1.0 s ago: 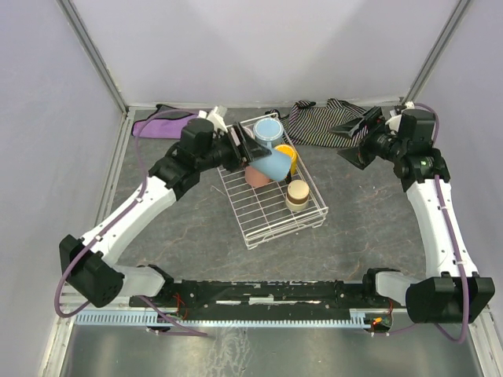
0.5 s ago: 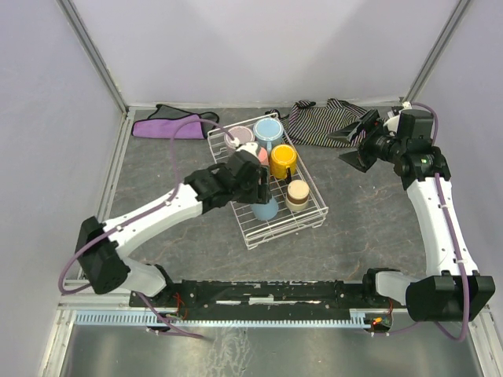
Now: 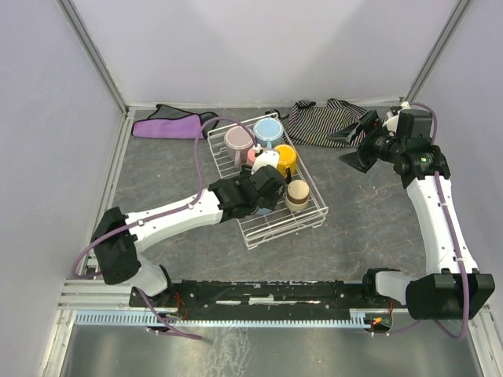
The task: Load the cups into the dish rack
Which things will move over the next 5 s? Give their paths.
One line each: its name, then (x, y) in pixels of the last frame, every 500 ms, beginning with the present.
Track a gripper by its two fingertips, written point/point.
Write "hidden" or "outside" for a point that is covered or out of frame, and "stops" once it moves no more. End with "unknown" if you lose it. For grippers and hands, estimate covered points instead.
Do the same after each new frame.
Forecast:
robot's left gripper: (252, 189)/(272, 195) (260, 190)/(280, 196) (261, 190)/(280, 196) (259, 190)/(285, 197) (247, 179)/(275, 184) (184, 134)/(211, 128) (155, 179)/(179, 175) (160, 190)/(183, 188) (159, 178)/(183, 177) stops
robot's right gripper: (330, 137)/(340, 156) (330, 135)/(341, 154) (330, 136)/(341, 155) (330, 136)/(341, 155) (331, 137)/(344, 154) (348, 134)/(373, 144) (353, 136)/(377, 146) (353, 165)/(377, 173) (348, 187)/(370, 192) (346, 180)/(369, 181) (337, 177)/(361, 174)

